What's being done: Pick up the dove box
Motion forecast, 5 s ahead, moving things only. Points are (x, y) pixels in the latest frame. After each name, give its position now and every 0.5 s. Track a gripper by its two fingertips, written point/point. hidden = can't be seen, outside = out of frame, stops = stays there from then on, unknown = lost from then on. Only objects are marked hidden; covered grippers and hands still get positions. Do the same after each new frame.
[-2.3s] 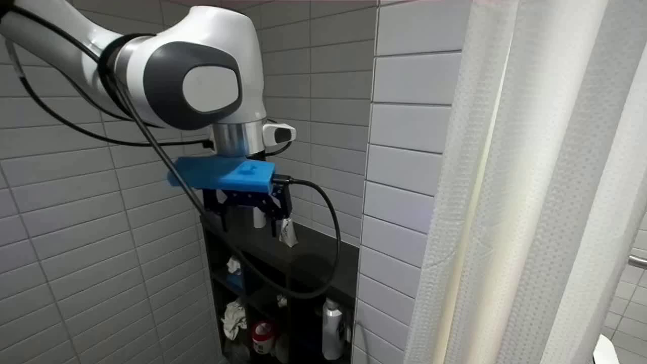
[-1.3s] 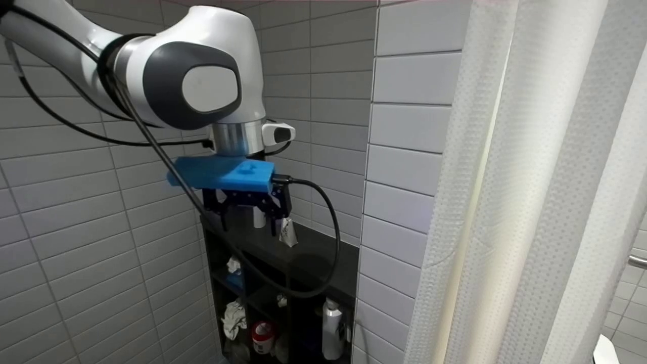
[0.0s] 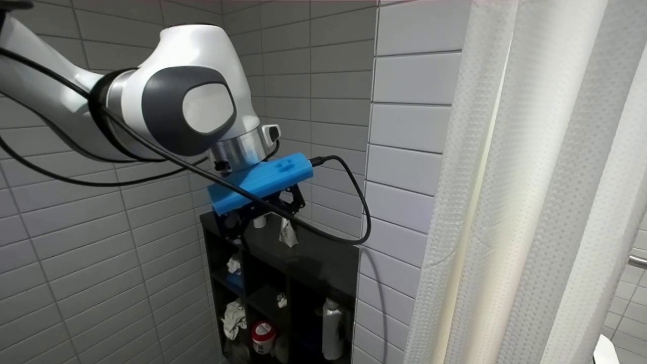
gripper: (295, 230)/(253, 250) (306, 231)/(267, 257) (313, 229)/(276, 259) (314, 229)/(277, 259) (314, 229)/(277, 259) (314, 229)/(277, 259) (314, 229)/(277, 259) (315, 228)/(278, 258) (333, 181)/(305, 212) (323, 137)/(311, 164) (295, 134)/(290, 159)

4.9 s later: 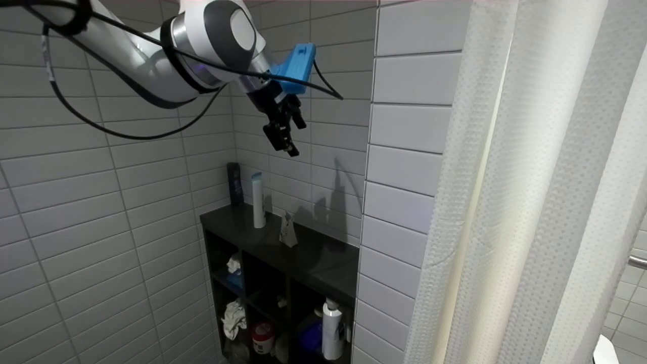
gripper: (303, 131)/(297, 156) (277, 152)/(274, 175) (277, 175)/(275, 196) (274, 192)/(273, 212) (277, 203)/(275, 223) (282, 214)/(278, 233) (285, 200)/(278, 219) (281, 192)/(269, 210) (280, 197)/(265, 213) (280, 199)/(260, 212) (280, 201)/(257, 211)

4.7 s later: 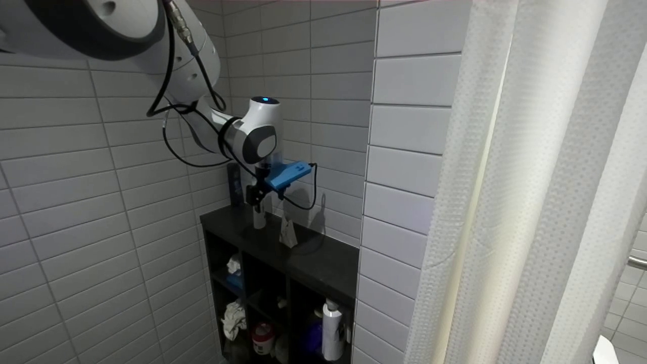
gripper: (280, 200)/(260, 212) (281, 201)/(258, 210) (281, 201)/(259, 211) (298, 219)/(275, 230) (324, 240)/(304, 252) (333, 221)/(316, 235) (324, 203)/(309, 218) (309, 188)/(294, 203) (300, 184)/(283, 198) (296, 186)/(278, 198) (287, 192)/(268, 201)

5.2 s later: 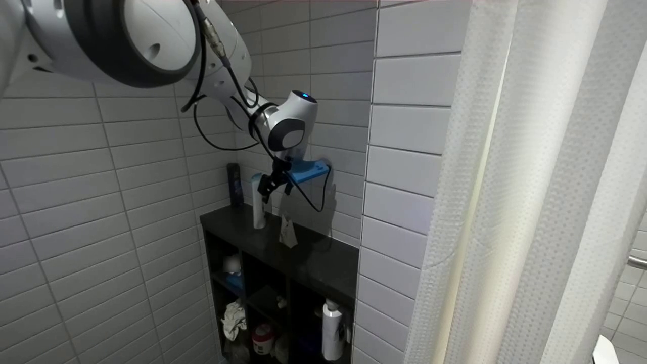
gripper: (286, 194)/(266, 202) (285, 199)/(264, 206) (289, 204)/(267, 209) (291, 208)/(269, 212) (289, 210)/(268, 213) (288, 212)/(266, 214) (287, 216)/(265, 216) (286, 219)/(263, 217) (284, 221)/(268, 219) (279, 223)/(276, 223) (278, 221)/(278, 221)

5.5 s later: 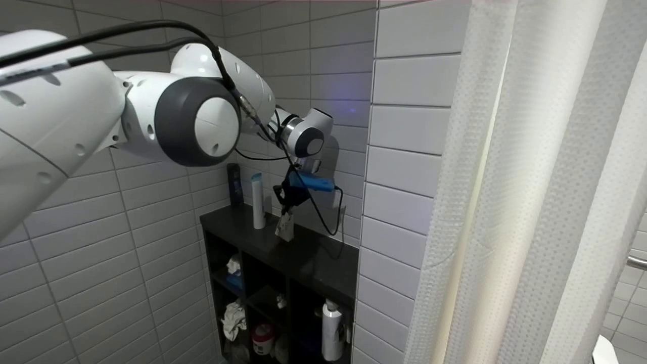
small white Dove box: (285, 225) (295, 219) (297, 217) (295, 222) (293, 227) (291, 230) (291, 232) (291, 233) (291, 233) (289, 233) (264, 246)
gripper: (284, 214)/(284, 214) (291, 207)/(291, 207) (293, 205)/(293, 205) (292, 210)/(291, 210) (289, 216)/(289, 216) (287, 220)/(287, 220) (286, 221)/(286, 221) (292, 221)/(281, 221) (299, 217)/(276, 216) (301, 213)/(276, 212) (302, 208)/(277, 207)

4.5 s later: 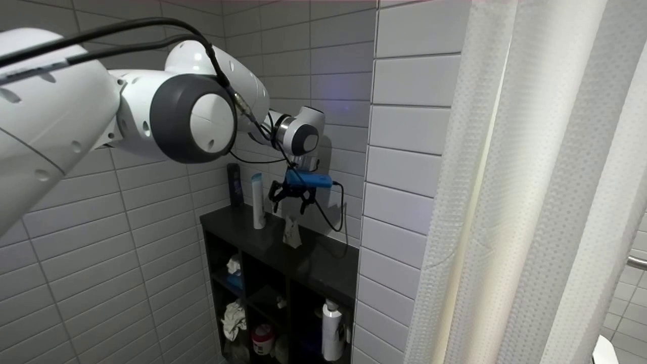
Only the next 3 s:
small white Dove box: (291, 233) (266, 245) hidden hidden hidden hidden hidden

